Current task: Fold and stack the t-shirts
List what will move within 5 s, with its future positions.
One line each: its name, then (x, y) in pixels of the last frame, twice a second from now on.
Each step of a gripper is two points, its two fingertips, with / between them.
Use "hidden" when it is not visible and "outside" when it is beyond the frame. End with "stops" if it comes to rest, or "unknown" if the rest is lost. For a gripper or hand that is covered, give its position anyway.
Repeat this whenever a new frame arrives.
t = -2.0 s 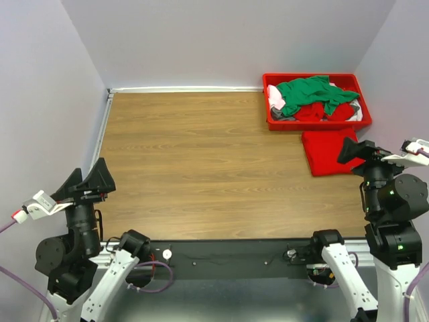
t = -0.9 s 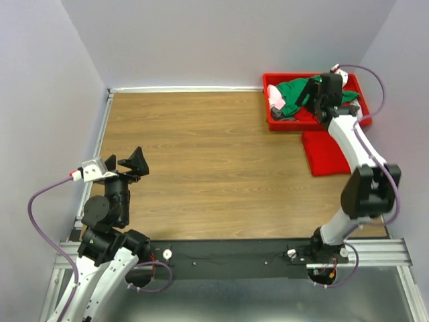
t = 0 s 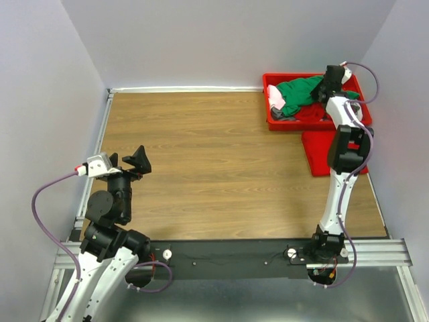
green t-shirt: (314, 93) (324, 87) (312, 104) (254, 152) (217, 169) (217, 169) (217, 169) (217, 169) (217, 169) (216, 166) (213, 157)
robot's left gripper: (116, 153)/(141, 145) (115, 153)/(140, 145) (114, 153)/(139, 146) (128, 149)/(153, 144) (160, 150)/(182, 151) (220, 195)/(236, 201) (225, 207)/(234, 212) (224, 208)/(234, 214) (226, 208)/(232, 212) (221, 199)/(221, 199) (181, 139)/(181, 139)
robot's right gripper: (313, 91)/(315, 93) (347, 58)/(348, 58) (340, 72)/(341, 72) (248, 134)/(249, 134) (214, 140)/(232, 135) (266, 156)/(288, 158) (272, 164)/(295, 167) (273, 167)/(295, 171) (272, 168)/(294, 172) (259, 173)/(278, 174) (240, 175)/(253, 176)

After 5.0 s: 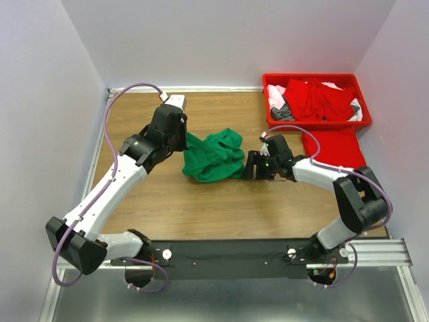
green t-shirt: (214, 157) (206, 156) (214, 132) (202, 161) (202, 161) (200, 157) (205, 153) (206, 153) (206, 153) (205, 153) (203, 108)
robot's left gripper: (183, 139)/(183, 139) (153, 134)/(153, 134) (107, 110)/(107, 110) (127, 150)/(127, 150) (133, 152)/(133, 152) (134, 149)/(134, 149) (135, 149)/(135, 149) (140, 149)/(140, 149) (140, 149)/(140, 149) (139, 149)/(139, 149) (123, 98)/(123, 98)
robot's right gripper: (241, 176)/(255, 177) (241, 173)/(241, 173) (287, 113)/(291, 113) (266, 169)/(281, 170) (250, 177)/(255, 178) (246, 158)/(251, 159) (261, 148)/(273, 151) (254, 167)/(266, 170) (258, 166)/(268, 169) (262, 167)/(263, 167) (267, 112)/(267, 112)

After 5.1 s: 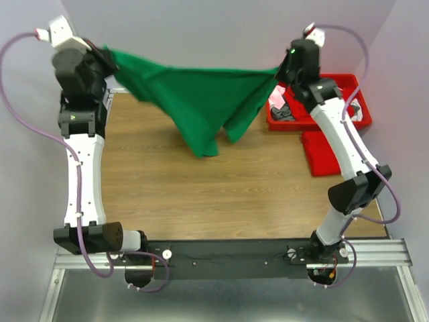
green t-shirt: (202, 96) (186, 89) (180, 168) (215, 189) (216, 185) (218, 184) (220, 190) (222, 192) stops
robot's left gripper: (103, 48)/(103, 48) (16, 68)/(16, 68) (10, 97)/(10, 97) (136, 124)/(136, 124) (147, 118)/(147, 118) (148, 124)/(148, 124) (148, 147)/(148, 147) (153, 168)/(153, 168) (157, 174)/(157, 174) (158, 176)/(158, 176) (164, 185)/(164, 185)
robot's right gripper: (281, 69)/(281, 69) (327, 59)/(327, 59) (330, 82)/(330, 82) (279, 133)/(280, 133) (273, 133)/(273, 133) (279, 128)/(279, 128) (282, 134)/(282, 134) (283, 137)/(283, 137) (286, 142)/(286, 142) (288, 144)/(288, 144) (283, 149)/(289, 149)

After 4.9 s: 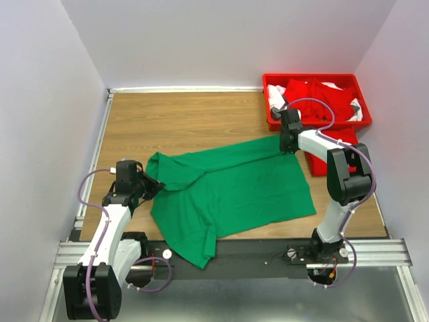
robot's left gripper: (164, 184)/(164, 184) (171, 182)/(171, 182) (176, 184)/(176, 184) (180, 188)/(180, 188) (175, 159)/(175, 159) (173, 142)/(173, 142) (174, 144)/(174, 144) (174, 145)/(174, 145) (173, 144)/(173, 144) (166, 152)/(166, 152) (169, 180)/(169, 180)
robot's right gripper: (285, 149)/(289, 149) (270, 137)/(282, 138) (227, 155)/(236, 155) (210, 167)/(217, 167) (202, 173)/(209, 171) (192, 173)/(197, 168) (179, 173)/(184, 166) (184, 172)/(189, 167) (188, 169)/(188, 169) (190, 169)/(190, 169) (200, 181)/(200, 181)

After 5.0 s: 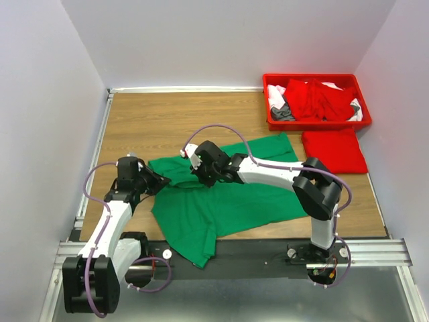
green t-shirt: (223, 193) (223, 193) (223, 193) (223, 193) (223, 193) (223, 193) (224, 190) (223, 184) stops
robot's left gripper: (169, 180)/(169, 180) (174, 188)/(174, 188) (175, 196)/(175, 196) (175, 205)/(178, 200) (171, 179)/(174, 174) (157, 168)/(158, 166) (156, 159)/(156, 159) (155, 143)/(157, 141) (172, 136)/(182, 133) (180, 181)/(190, 179) (172, 192)/(181, 190)
robot's right gripper: (200, 181)/(200, 181) (204, 182)/(204, 182) (204, 182)/(204, 182) (204, 188)/(208, 180) (236, 149)/(244, 145) (278, 138)/(283, 139) (286, 146)/(289, 149) (287, 144)/(292, 148) (272, 134)/(280, 138) (265, 158)/(272, 161) (265, 160)/(272, 162)

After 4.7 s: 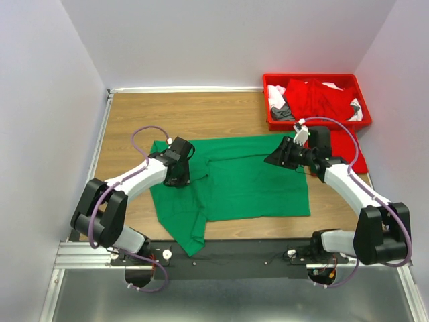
green t-shirt: (223, 184) (223, 184) (223, 184) (223, 184) (223, 184) (223, 179) (222, 172) stops
robot's left gripper: (177, 186)/(187, 184) (171, 179)/(179, 176) (174, 173)/(180, 170) (162, 187)/(169, 182) (155, 174)/(165, 168) (156, 181)/(166, 176) (151, 163)/(160, 158) (143, 182)/(154, 176) (146, 196)/(157, 191) (153, 195)/(160, 192) (157, 194)/(157, 194)
robot's right gripper: (265, 160)/(272, 162) (265, 160)/(272, 161) (263, 161)/(270, 163) (263, 162)/(270, 164) (276, 168)/(287, 171) (281, 176)/(293, 179) (283, 165)/(295, 168) (280, 160)/(293, 163) (279, 160)/(292, 163) (279, 159)/(292, 162) (279, 166)/(294, 170)

